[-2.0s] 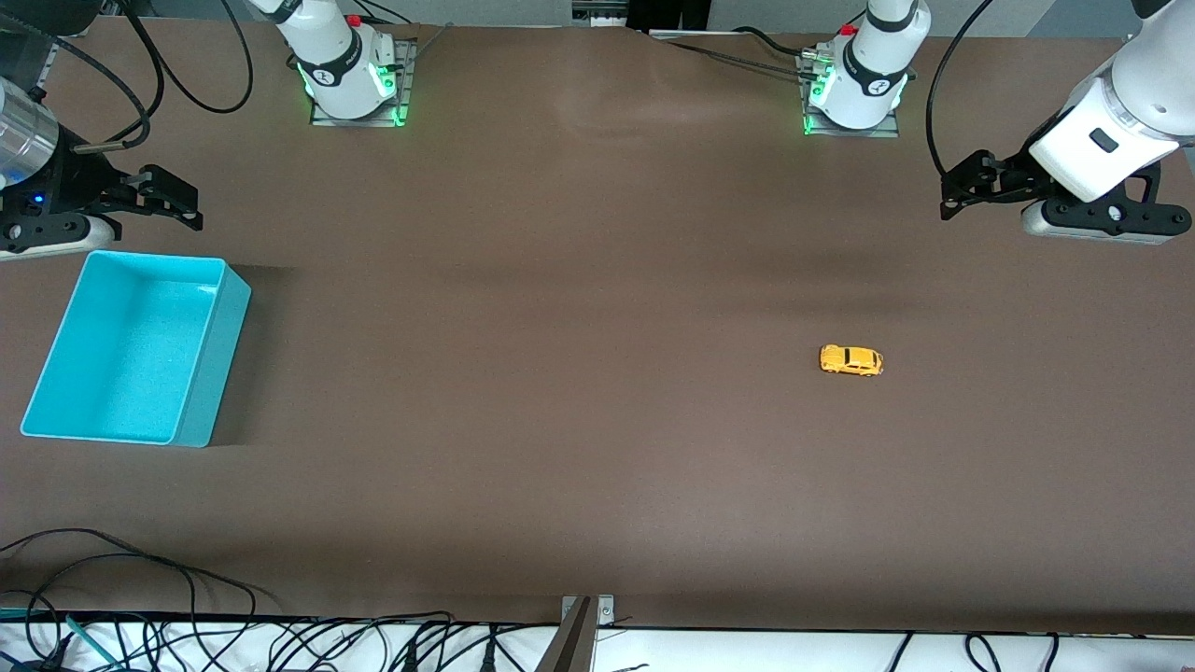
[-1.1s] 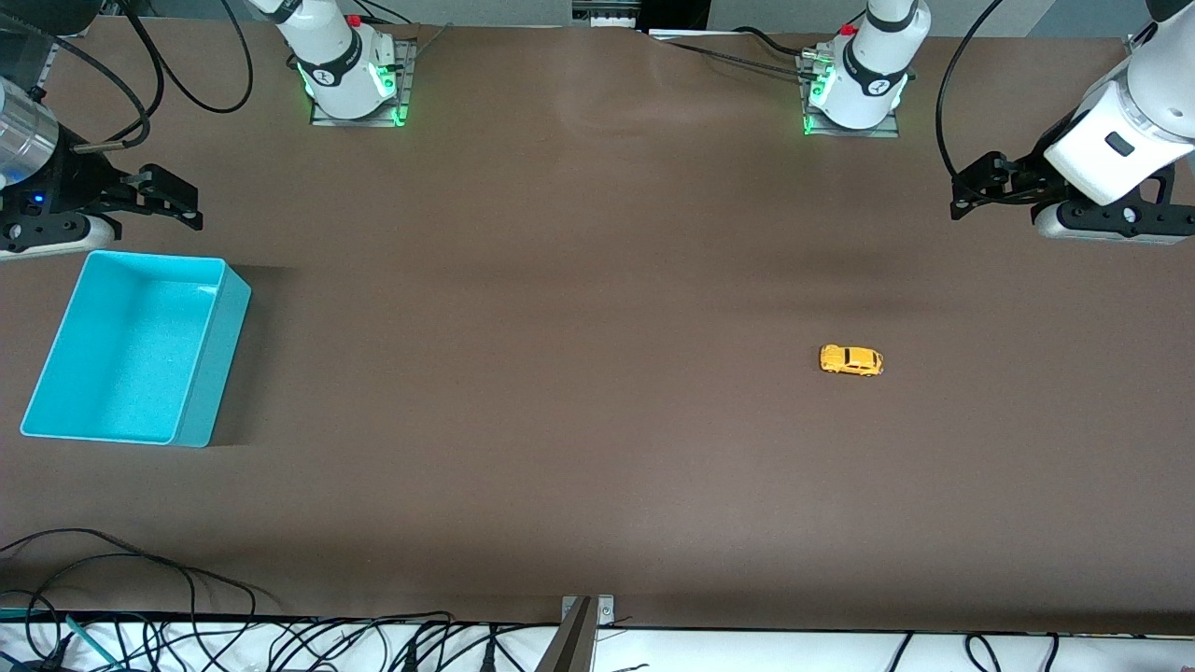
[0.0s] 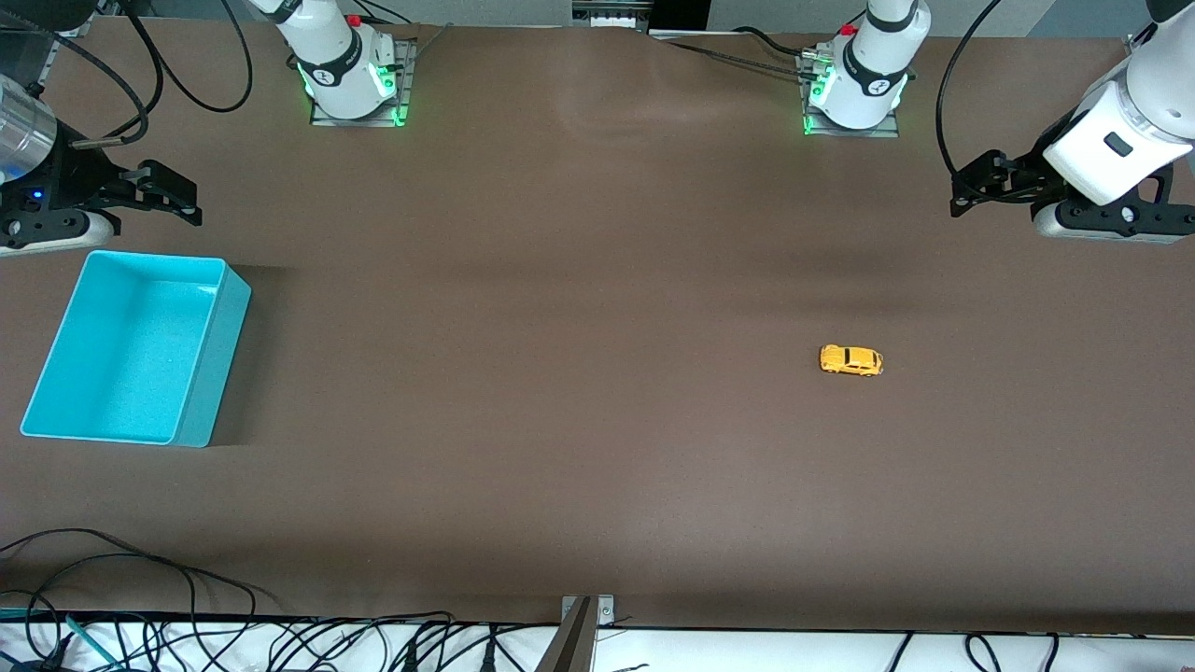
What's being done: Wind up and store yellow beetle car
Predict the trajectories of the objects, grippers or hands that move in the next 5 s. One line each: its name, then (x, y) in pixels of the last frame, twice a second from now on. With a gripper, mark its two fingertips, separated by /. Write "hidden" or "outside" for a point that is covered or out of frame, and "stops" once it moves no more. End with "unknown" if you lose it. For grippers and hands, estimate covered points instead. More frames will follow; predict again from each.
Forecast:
robot's left gripper: (956, 208)/(1029, 213) (956, 208)/(1030, 213) (956, 208)/(1030, 212) (957, 207)/(1030, 212) (957, 207)/(1030, 212) (957, 207)/(1030, 212) (957, 207)/(1030, 211) (960, 205)/(1034, 213) (973, 208)/(1039, 241) (941, 270)/(989, 315) (898, 296)/(930, 344)

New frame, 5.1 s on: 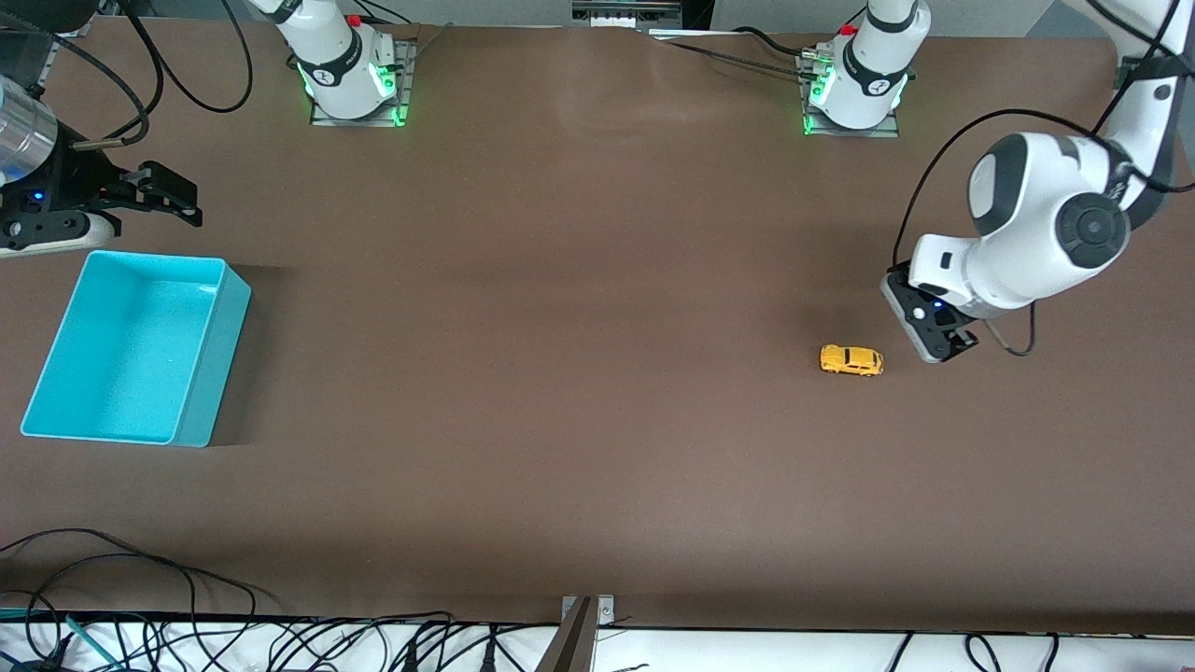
yellow beetle toy car: (851, 360) (851, 360) (851, 360) (851, 361) (852, 364) (862, 362) (903, 363) (946, 365) (983, 366) (996, 366) (966, 365)
robot's left gripper: (892, 296)/(921, 345) (871, 322)/(882, 371) (859, 337)/(864, 384) (855, 346)/(857, 382) (855, 353)/(857, 376) (858, 351)/(860, 374) (897, 352)/(899, 375) (951, 353)/(954, 375) (988, 354)/(991, 377) (999, 354)/(1003, 377) (1004, 335)/(1011, 382)

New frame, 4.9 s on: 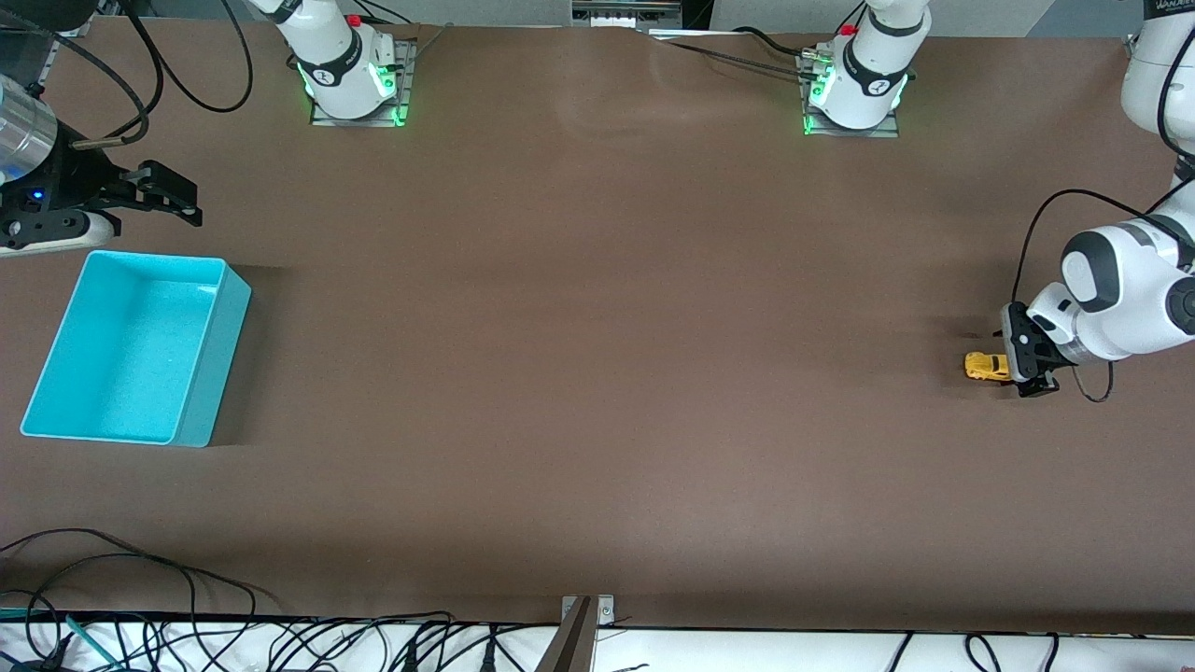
yellow beetle toy car: (997, 368) (858, 356) (593, 355) (469, 364) (345, 373) (295, 377) stops
robot's left gripper: (1001, 338)/(1009, 382) (1017, 329)/(1023, 381) (1023, 322)/(1037, 376) (1018, 315)/(1035, 369) (1007, 310)/(1027, 364) (966, 296)/(998, 348) (933, 263)/(987, 308) (959, 242)/(1029, 273) (949, 221)/(1021, 235) (957, 216)/(1031, 229) (958, 212)/(1033, 226)
robot's right gripper: (122, 230)/(196, 219) (122, 230)/(196, 219) (122, 230)/(196, 219) (122, 230)/(196, 219) (123, 230)/(198, 219) (128, 232)/(202, 220) (150, 272)/(221, 259) (193, 302)/(257, 285) (224, 318)/(276, 288) (247, 352)/(279, 307) (275, 379)/(295, 332)

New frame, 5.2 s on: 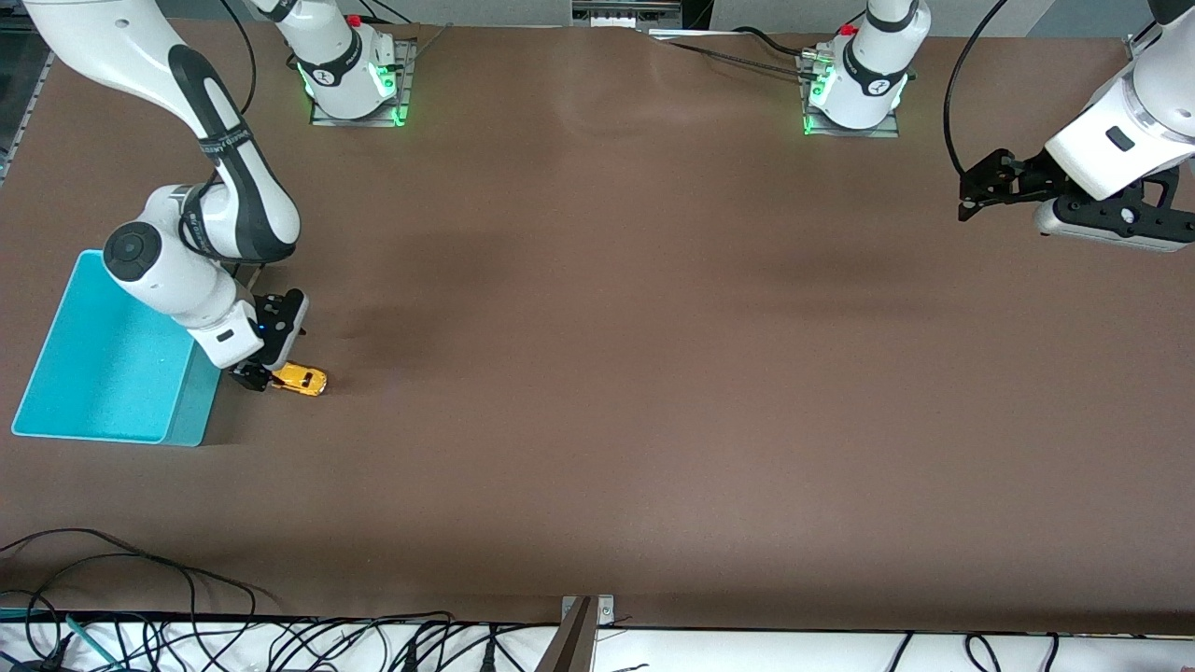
yellow beetle toy car: (295, 377) (295, 377) (295, 377) (292, 370) (267, 352) (223, 323) (179, 295) (160, 295) (144, 300) stops
robot's right gripper: (285, 384)/(304, 338) (285, 396)/(301, 351) (296, 393)/(306, 363) (301, 391)/(308, 369) (275, 360)/(281, 336) (235, 328)/(235, 303) (183, 312)/(176, 289) (144, 296)/(134, 275) (136, 310)/(124, 292) (152, 321)/(141, 303) (156, 326)/(144, 304)

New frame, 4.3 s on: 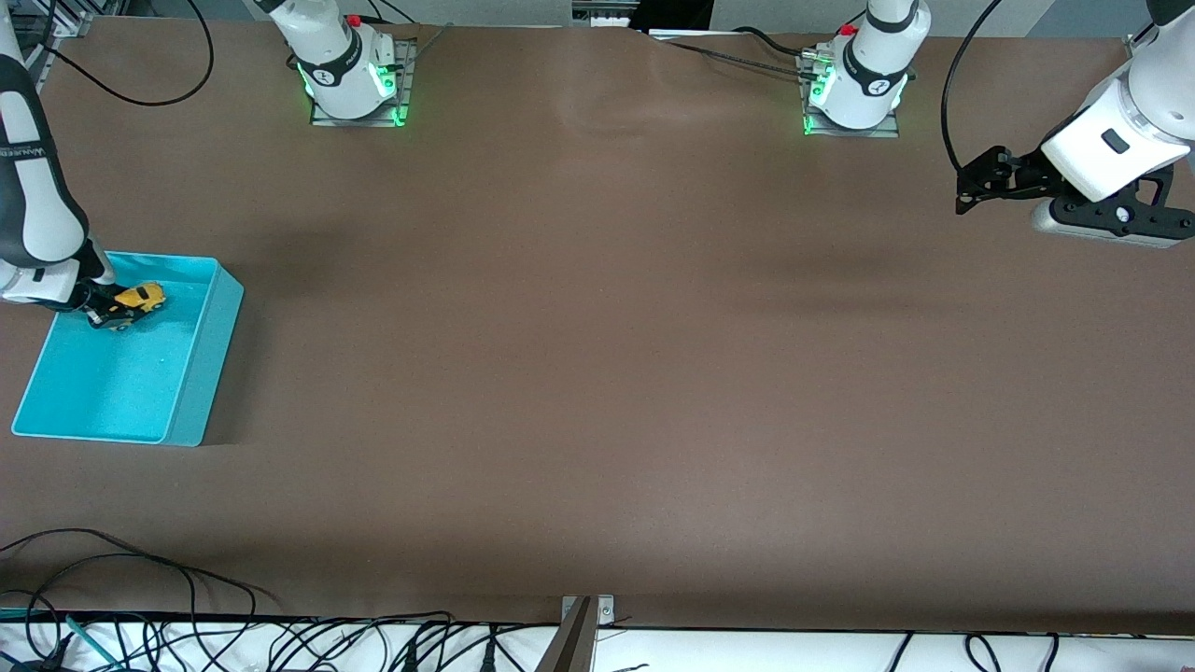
robot's right gripper: (144, 318)/(134, 301) (154, 323)/(144, 306) (157, 331)/(137, 296) (140, 329)/(120, 290) (124, 322)/(114, 273) (121, 307)/(132, 248) (134, 303)/(181, 250) (150, 286)/(215, 253) (152, 255)/(222, 235) (142, 246)/(214, 232) (145, 245)/(218, 232)

